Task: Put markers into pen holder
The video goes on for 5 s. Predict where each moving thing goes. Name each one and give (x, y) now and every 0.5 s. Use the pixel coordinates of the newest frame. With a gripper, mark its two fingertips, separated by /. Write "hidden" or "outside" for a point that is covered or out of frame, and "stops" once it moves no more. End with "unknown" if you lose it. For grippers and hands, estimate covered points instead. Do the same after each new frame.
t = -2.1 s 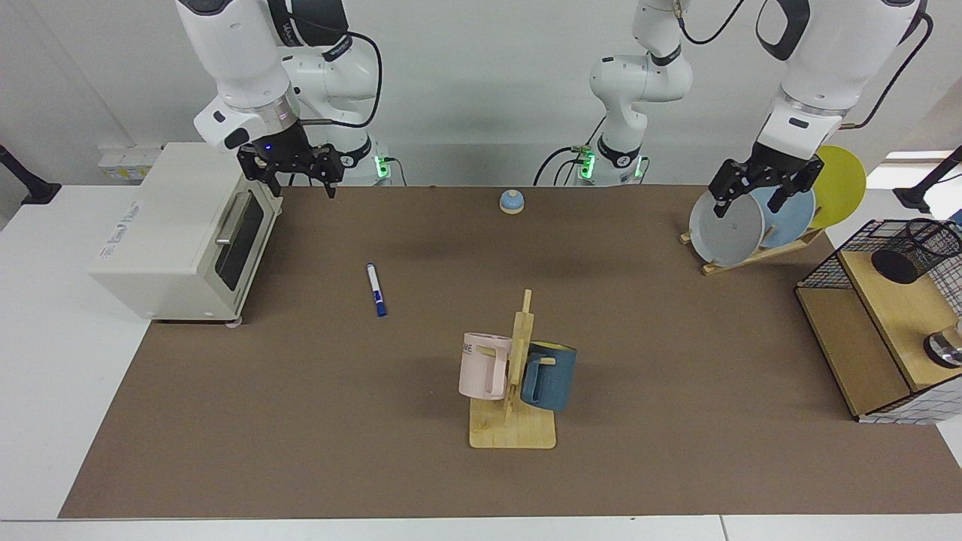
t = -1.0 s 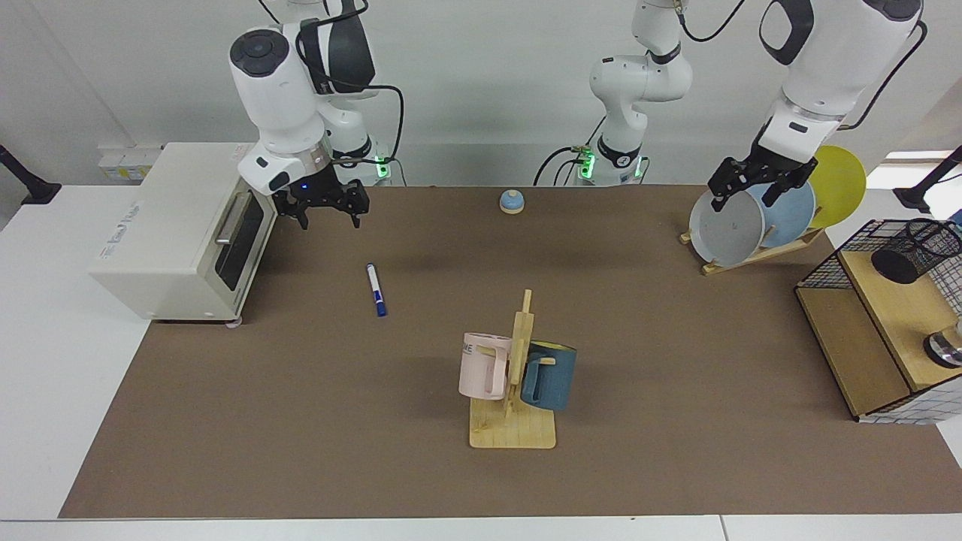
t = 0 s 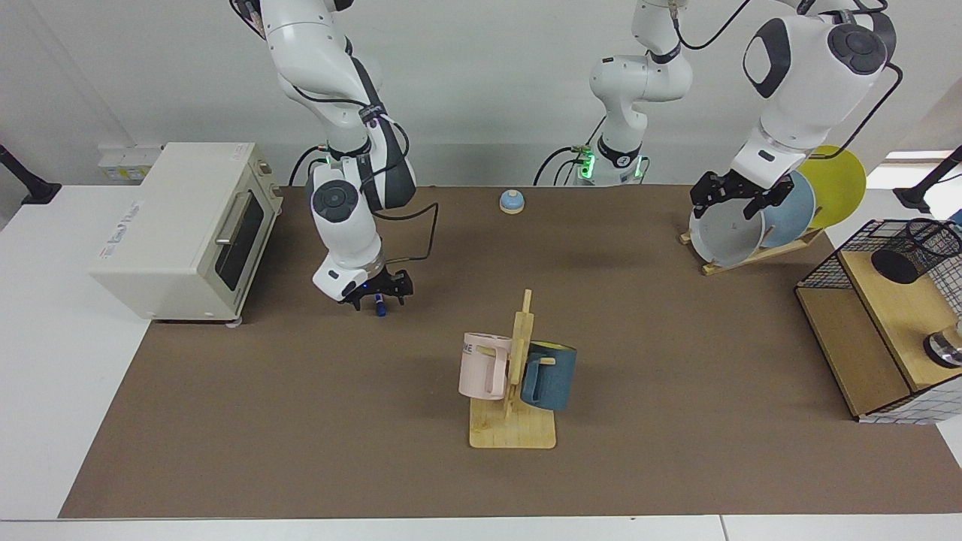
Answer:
blue and white marker: (376, 290) (376, 290) (377, 290) (376, 291) (381, 286) (414, 254) (454, 227) (483, 214) (501, 208) (511, 205) (522, 196)
robot's left gripper: (698, 215)/(745, 216) (702, 216)/(748, 215) (703, 215)/(749, 215) (703, 215)/(749, 215) (702, 216)/(747, 215) (677, 217)/(722, 215) (633, 208)/(678, 209) (591, 186)/(634, 201) (556, 165)/(592, 192) (532, 159)/(566, 188) (529, 155)/(562, 185)
robot's right gripper: (361, 309)/(401, 304) (362, 311)/(397, 307) (368, 309)/(388, 307) (376, 309)/(383, 309) (372, 300)/(379, 301) (408, 264)/(416, 266) (446, 242)/(453, 244) (475, 227)/(482, 230) (489, 225)/(496, 227) (501, 224)/(507, 227) (508, 211)/(514, 214)

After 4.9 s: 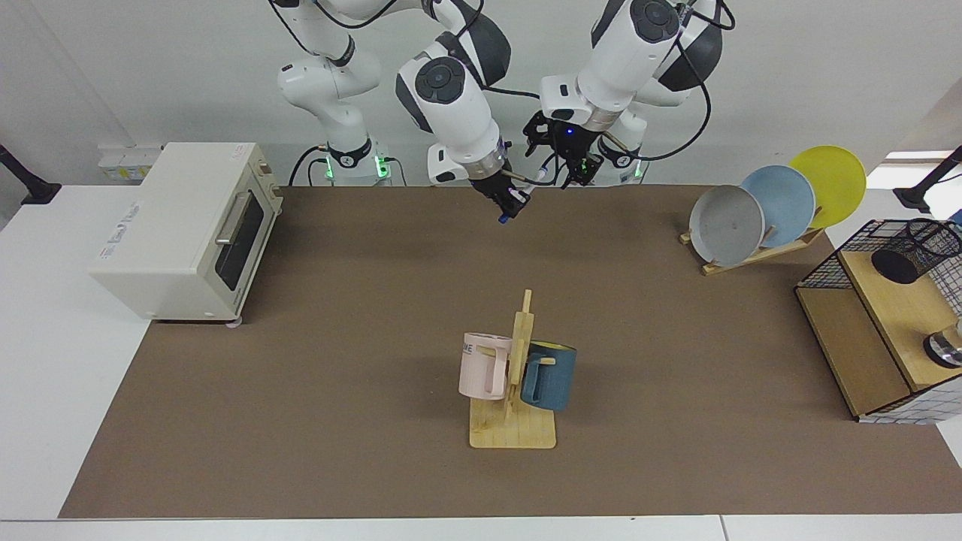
blue and white marker: (522, 197) (522, 191) (530, 192) (532, 191) (535, 192) (541, 196) (617, 215) (693, 218) (774, 215) (867, 210) (937, 212)
robot's left gripper: (529, 155)/(562, 185) (530, 157)/(560, 184) (537, 168)/(551, 180) (543, 172)/(549, 178) (543, 173)/(549, 178) (567, 183)/(574, 187) (629, 195)/(636, 199) (699, 193)/(708, 196) (786, 189)/(795, 192) (889, 180)/(900, 184) outside
robot's right gripper: (509, 211)/(514, 215) (517, 205)/(523, 209) (518, 208)/(524, 212) (519, 204)/(530, 211) (503, 195)/(538, 213) (415, 229)/(458, 238) (331, 223)/(381, 224) (262, 226)/(314, 227) (254, 219)/(307, 221) stops

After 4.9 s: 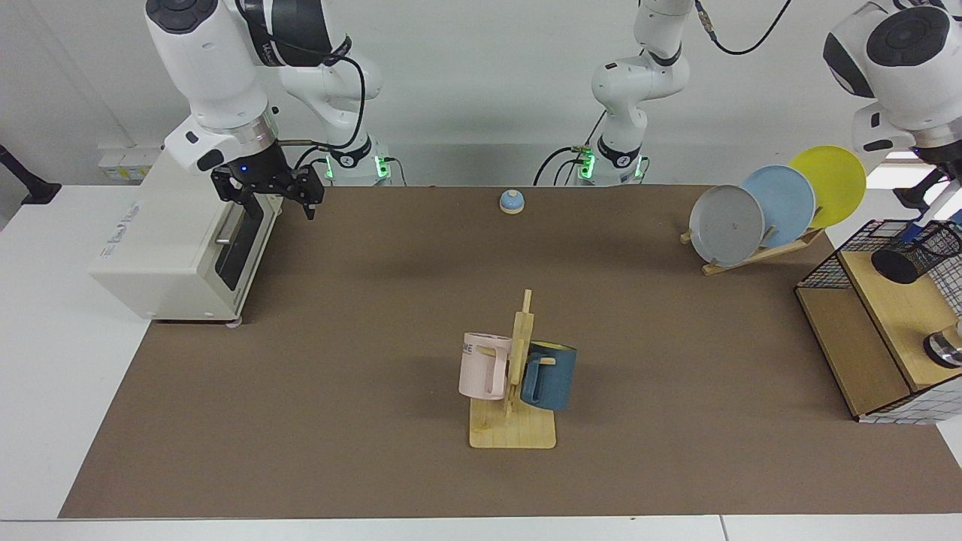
blue and white marker: (932, 210) (955, 219) hidden (957, 252) (938, 250) stops
robot's left gripper: (959, 179)/outside outside outside outside outside outside (954, 189)/outside (829, 198)/(895, 206) (744, 211)/(800, 212) (697, 217)/(744, 211) (684, 211)/(727, 201)

